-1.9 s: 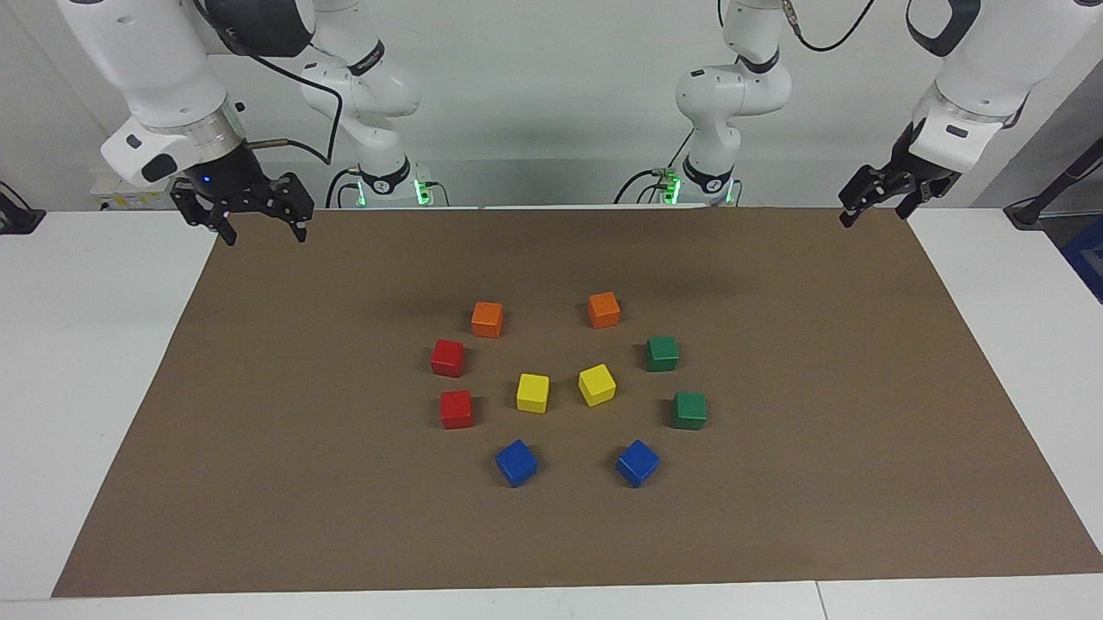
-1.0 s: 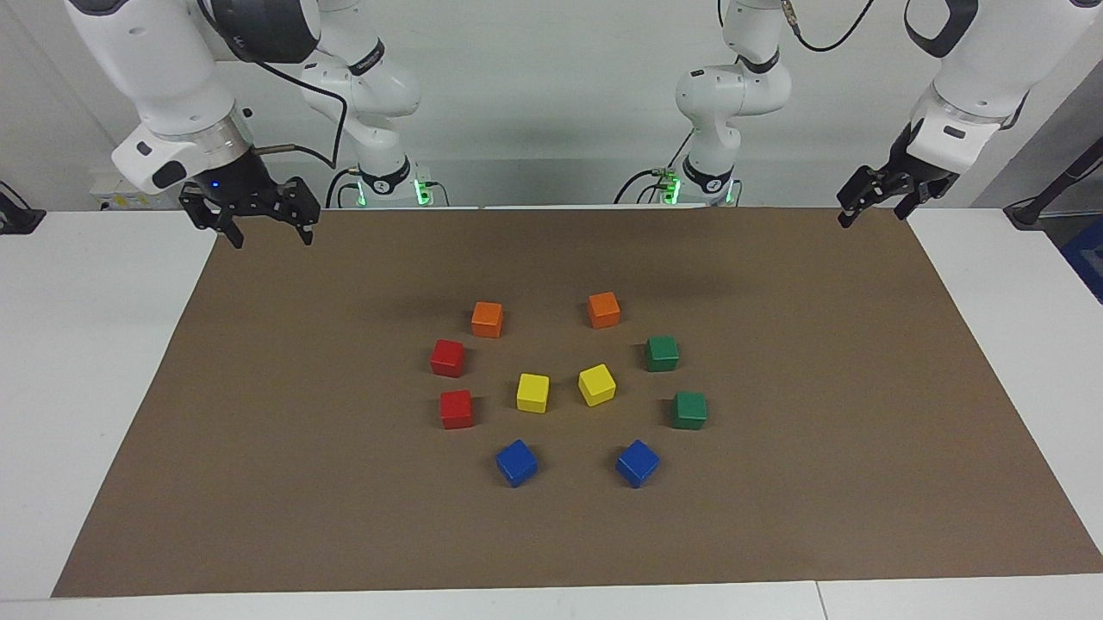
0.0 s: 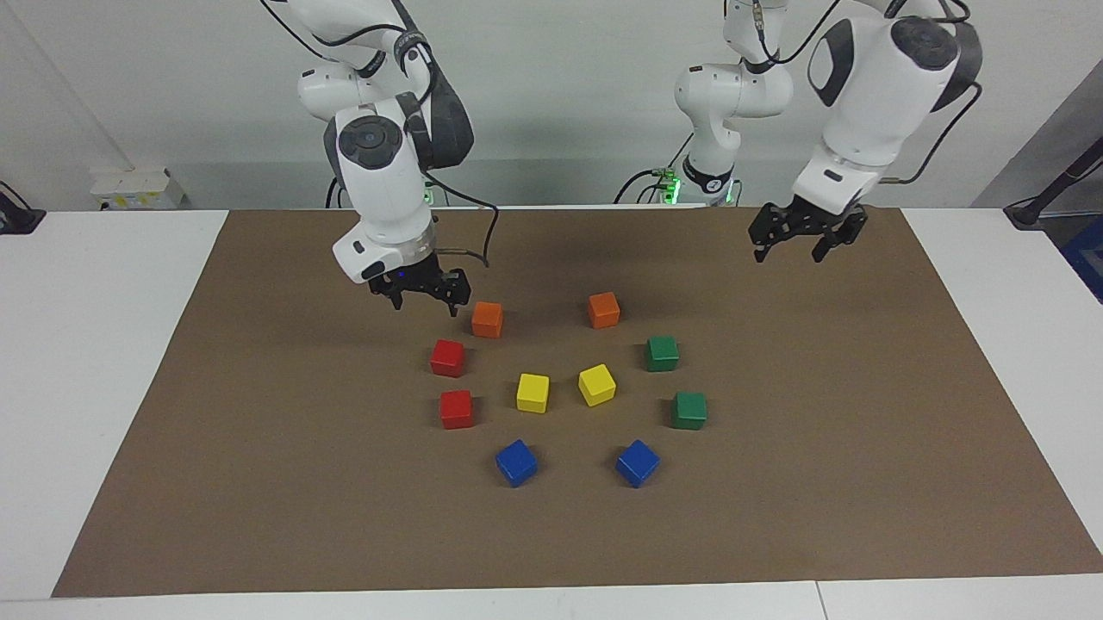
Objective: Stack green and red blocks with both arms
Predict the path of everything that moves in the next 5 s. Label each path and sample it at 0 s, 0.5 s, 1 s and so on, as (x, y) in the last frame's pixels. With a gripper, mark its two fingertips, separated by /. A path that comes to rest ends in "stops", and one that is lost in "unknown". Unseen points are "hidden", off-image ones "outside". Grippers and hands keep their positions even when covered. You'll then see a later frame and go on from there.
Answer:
red block: (448, 358) (448, 358) (448, 358) (448, 358) (448, 358) (423, 359) (373, 362) (310, 381) (313, 392) stops
green block: (662, 353) (662, 353) (662, 353) (662, 353) (662, 353) (684, 343) (732, 322) (822, 298) (850, 307) (835, 321) (829, 325)
robot's left gripper: (743, 265)/(795, 266) (665, 327)/(713, 330) (643, 342)/(689, 346) (637, 352)/(682, 357) (634, 352)/(679, 358) (643, 355)/(669, 359) (680, 348)/(707, 349) (798, 298)/(826, 298) (835, 310)/(860, 310) (818, 324)/(843, 323) (813, 329)/(837, 328)
robot's right gripper: (402, 309)/(452, 317) (409, 326)/(456, 335) (414, 340)/(460, 349) (416, 344)/(461, 353) (419, 351)/(464, 360) (424, 359)/(467, 367) (415, 351)/(443, 353) (295, 384)/(325, 381) (300, 397)/(329, 393) stops

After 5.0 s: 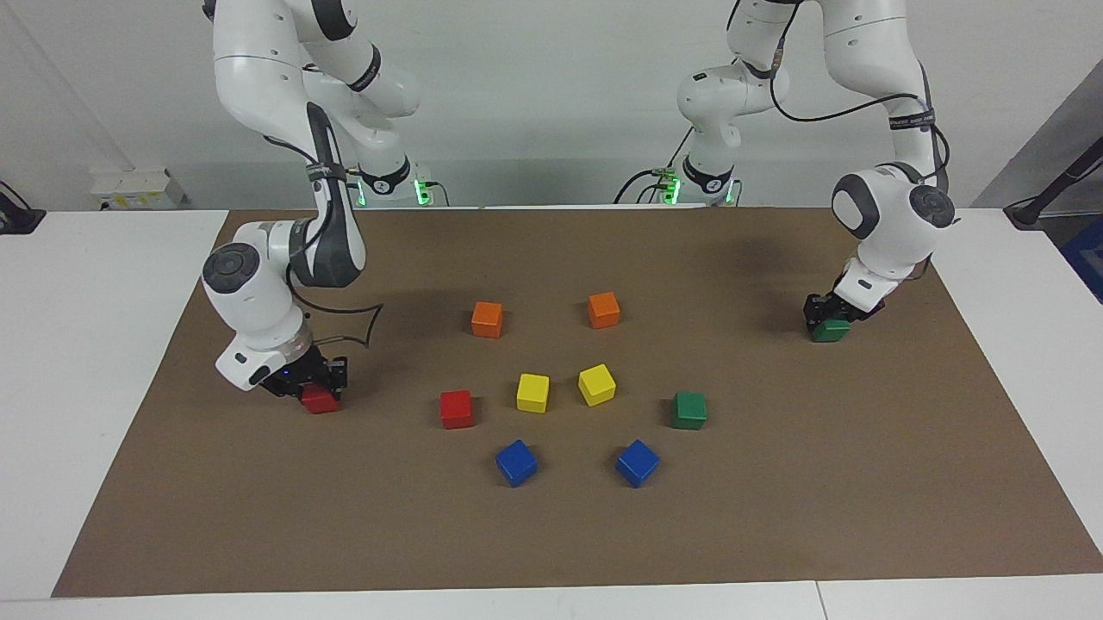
red block: (457, 408) (457, 408) (457, 408) (457, 408) (457, 408) (457, 408) (457, 408) (363, 385) (287, 384) (296, 379) (301, 379)
green block: (689, 410) (689, 410) (689, 410) (689, 410) (689, 410) (689, 410) (689, 410) (689, 410) (685, 405) (792, 350) (868, 317)
robot's left gripper: (813, 329)/(837, 328) (811, 328)/(841, 328) (832, 318)/(879, 321) (755, 339)/(807, 348) (685, 380)/(735, 388) (681, 399)/(730, 407) (668, 407)/(717, 415) (665, 407)/(711, 415) (669, 404)/(696, 409) (759, 358)/(789, 360) (852, 311)/(880, 312)
robot's right gripper: (306, 401)/(335, 397) (290, 402)/(341, 396) (296, 369)/(355, 365) (398, 378)/(454, 377) (414, 405)/(468, 405) (429, 413)/(480, 412) (441, 414)/(474, 413) (367, 390)/(400, 388) (271, 385)/(305, 381) (283, 382)/(315, 378) (289, 381)/(320, 377)

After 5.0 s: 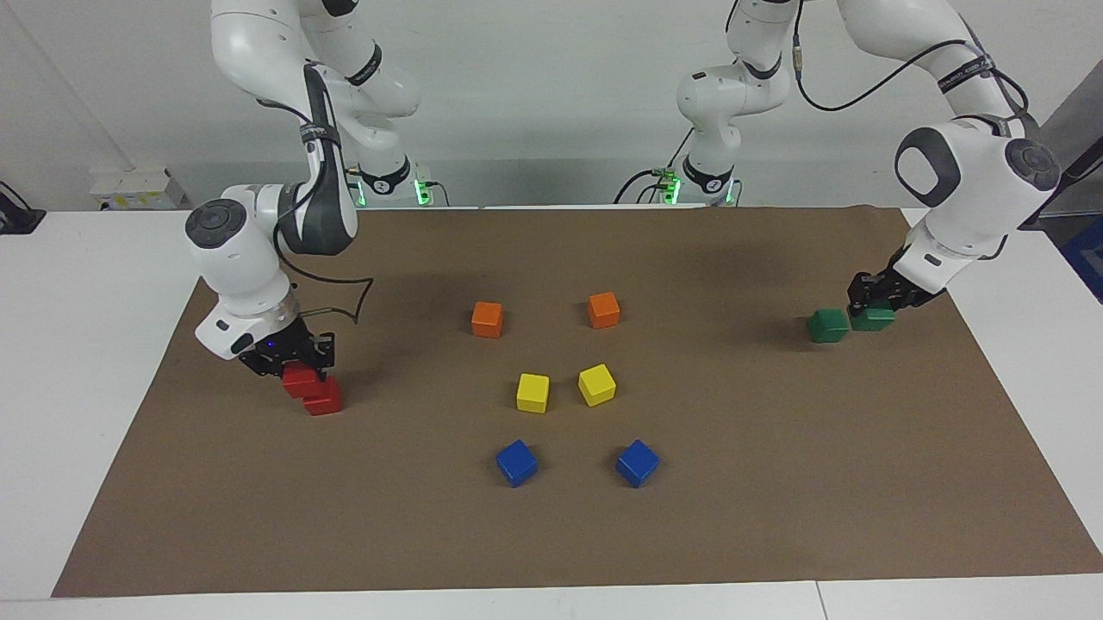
green block: (872, 315) (858, 319) (850, 315) stops
robot's left gripper: (855, 311)/(882, 312) (840, 316)/(866, 316) (832, 312)/(858, 312) (832, 313)/(857, 313) (830, 313)/(858, 313) (823, 309)/(868, 309) (863, 279)/(914, 280) (857, 256)/(908, 252) (843, 246)/(896, 243) (838, 222)/(889, 219) (830, 218)/(881, 214)
robot's right gripper: (289, 382)/(320, 378) (293, 385)/(324, 381) (298, 391)/(328, 387) (298, 392)/(328, 387) (298, 392)/(328, 387) (286, 390)/(338, 383) (275, 379)/(330, 372) (265, 317)/(324, 310) (244, 247)/(307, 242) stops

